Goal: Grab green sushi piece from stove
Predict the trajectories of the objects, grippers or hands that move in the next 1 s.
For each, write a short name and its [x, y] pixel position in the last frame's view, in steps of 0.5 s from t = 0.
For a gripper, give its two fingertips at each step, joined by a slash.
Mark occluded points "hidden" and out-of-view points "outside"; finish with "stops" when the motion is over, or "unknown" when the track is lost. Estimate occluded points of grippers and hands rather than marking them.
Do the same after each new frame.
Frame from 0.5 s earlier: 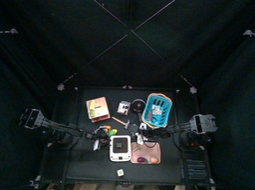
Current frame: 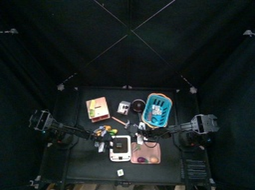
left gripper: [115, 149]/[116, 145] [120, 150]/[122, 143] [122, 151]/[123, 143]

